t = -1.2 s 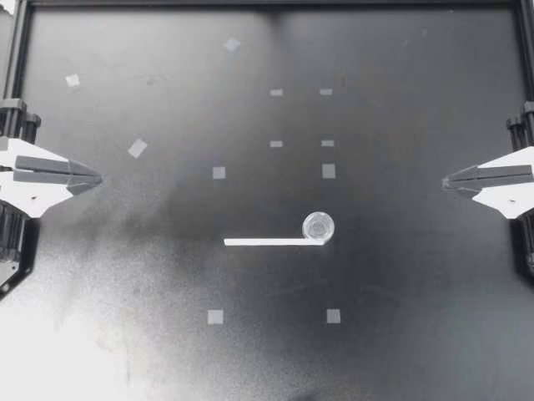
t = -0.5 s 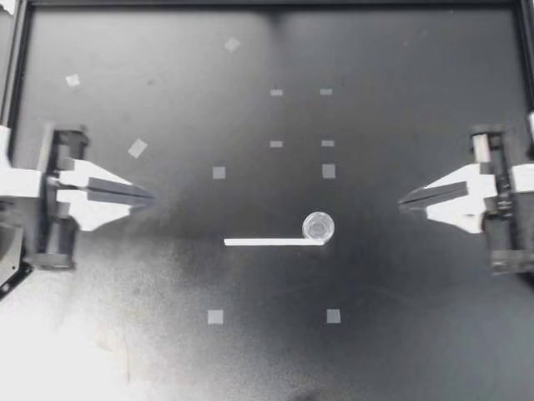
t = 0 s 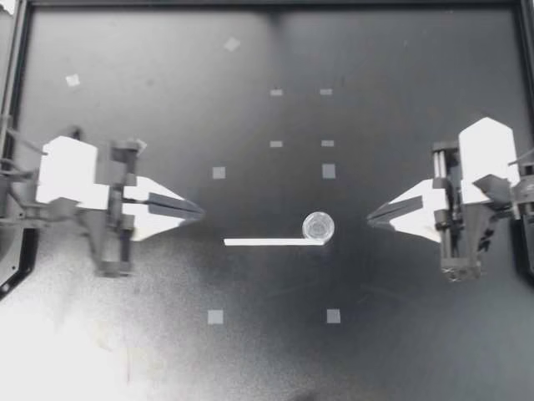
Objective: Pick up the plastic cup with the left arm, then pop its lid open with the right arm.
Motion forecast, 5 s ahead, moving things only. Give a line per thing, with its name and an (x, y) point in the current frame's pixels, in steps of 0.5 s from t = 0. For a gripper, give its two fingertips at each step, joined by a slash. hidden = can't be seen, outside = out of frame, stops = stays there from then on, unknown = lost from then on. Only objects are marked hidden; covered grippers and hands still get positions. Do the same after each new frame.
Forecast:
robot's left gripper: (192, 211)/(192, 211) (231, 210)/(231, 233) (252, 210)/(253, 243) (270, 208)/(272, 246) (283, 210)/(285, 248) (292, 204)/(295, 244) (301, 205)/(303, 244) (307, 205)/(311, 244) (309, 205)/(312, 244) (307, 214)/(309, 235) (305, 216)/(307, 231)
robot's right gripper: (379, 214)/(379, 214) (360, 221)/(360, 221) (347, 226)/(347, 226) (342, 230)/(342, 230) (337, 224)/(337, 224) (329, 224)/(329, 224) (330, 220)/(330, 220) (330, 220)/(330, 220) (338, 223)/(338, 223) (338, 223)/(338, 223) (345, 220)/(345, 220)

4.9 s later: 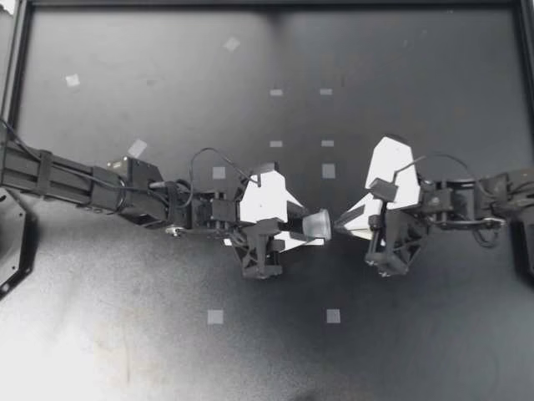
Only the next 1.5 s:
clear plastic cup with lid: (317, 226) (309, 200) (309, 185) (307, 180)
robot's left gripper: (306, 216)/(307, 233) (300, 192)/(301, 210) (292, 174)/(293, 194) (294, 173)/(295, 193)
robot's right gripper: (341, 220)/(341, 220) (392, 206)/(393, 197) (410, 184)/(396, 177) (352, 191)/(336, 185)

